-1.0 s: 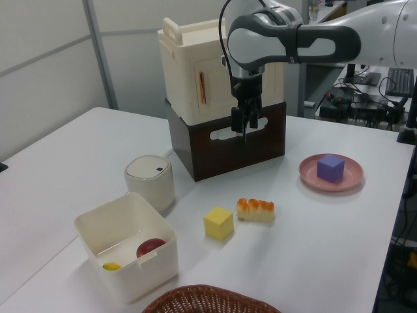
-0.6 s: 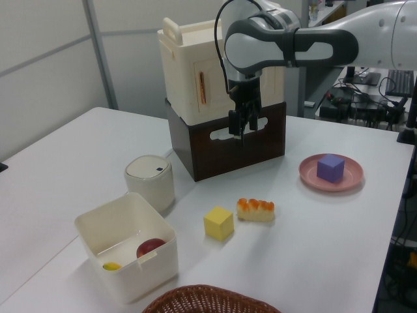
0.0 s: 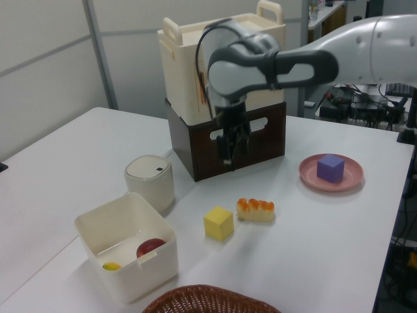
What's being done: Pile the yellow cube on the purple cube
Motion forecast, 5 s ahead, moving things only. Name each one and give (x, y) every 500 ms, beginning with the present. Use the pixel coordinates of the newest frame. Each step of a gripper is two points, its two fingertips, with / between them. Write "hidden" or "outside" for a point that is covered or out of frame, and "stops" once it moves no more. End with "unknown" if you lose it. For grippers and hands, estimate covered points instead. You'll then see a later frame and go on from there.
yellow cube: (219, 224) (219, 224) (219, 224) (219, 224) (221, 211) (247, 161) (302, 134) (335, 135) (335, 145) (332, 151) (332, 152)
gripper: (245, 154)/(232, 170) (229, 192)/(212, 210) (227, 208)/(209, 226) (230, 210)/(213, 228) (224, 213)/(214, 224) (255, 149)/(244, 158) (312, 122)/(304, 130) (351, 126)/(345, 133) (342, 139)/(337, 146) (340, 135)/(332, 147) (330, 124)/(322, 136)

